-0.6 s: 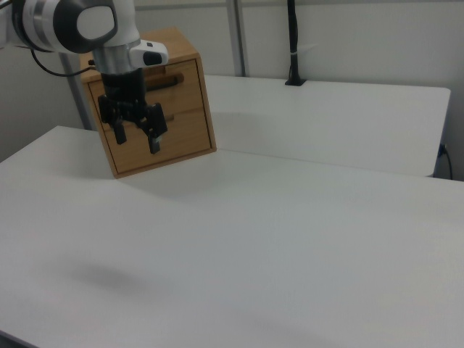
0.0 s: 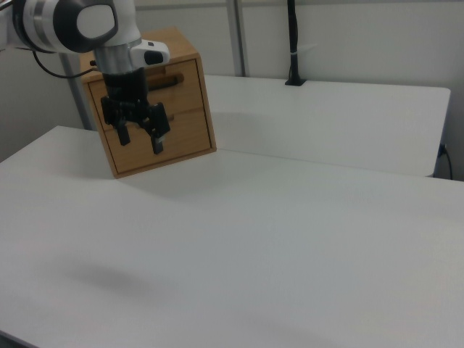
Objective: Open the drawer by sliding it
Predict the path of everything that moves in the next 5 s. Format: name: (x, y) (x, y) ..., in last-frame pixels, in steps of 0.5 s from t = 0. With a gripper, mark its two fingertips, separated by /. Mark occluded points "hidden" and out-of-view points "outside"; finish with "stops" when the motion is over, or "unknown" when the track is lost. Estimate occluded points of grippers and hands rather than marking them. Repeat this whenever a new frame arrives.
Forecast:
wooden drawer with dark handle: (144, 84) (144, 84) (144, 84) (144, 84) (144, 84) (144, 84) (144, 84) (144, 85) (146, 92) (148, 100) (153, 114)
gripper: (159, 152)/(129, 145) (159, 152)/(129, 144) (159, 148)/(138, 133) (167, 130)/(154, 107) (165, 106)/(156, 79) (157, 99)/(148, 72) (153, 98)/(147, 80) (149, 94)/(148, 90) (151, 95)/(149, 91) (156, 112)/(155, 108) (161, 131)/(159, 126)

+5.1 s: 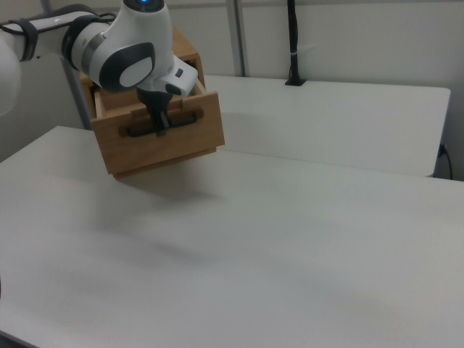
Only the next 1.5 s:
gripper: (162, 135)/(159, 130) (159, 142)/(155, 133) (175, 159)/(156, 138) (171, 149)/(142, 142)

